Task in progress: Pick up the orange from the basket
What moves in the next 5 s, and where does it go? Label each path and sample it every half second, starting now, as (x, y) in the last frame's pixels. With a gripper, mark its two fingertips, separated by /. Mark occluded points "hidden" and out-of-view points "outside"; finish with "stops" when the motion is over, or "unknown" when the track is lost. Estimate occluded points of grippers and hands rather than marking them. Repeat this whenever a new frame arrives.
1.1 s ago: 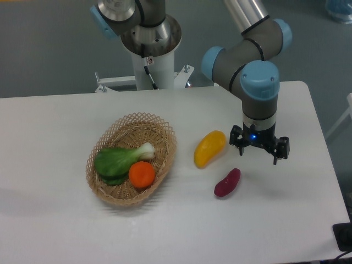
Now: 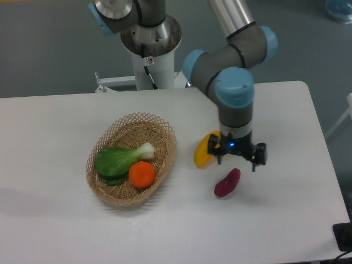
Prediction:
orange: (142, 175) (142, 175) (142, 175) (142, 175) (143, 175) (149, 175) (155, 176) (166, 175) (197, 168) (229, 162) (246, 158)
gripper: (254, 168)/(222, 162) (220, 177)/(189, 174) (178, 180)/(147, 180) (158, 171)/(127, 174) (154, 168)/(125, 172) (147, 174)/(138, 176) (149, 174)/(140, 176) (169, 173)/(159, 175) (201, 165)/(191, 165) (240, 157)/(230, 155) (254, 160)/(245, 157)

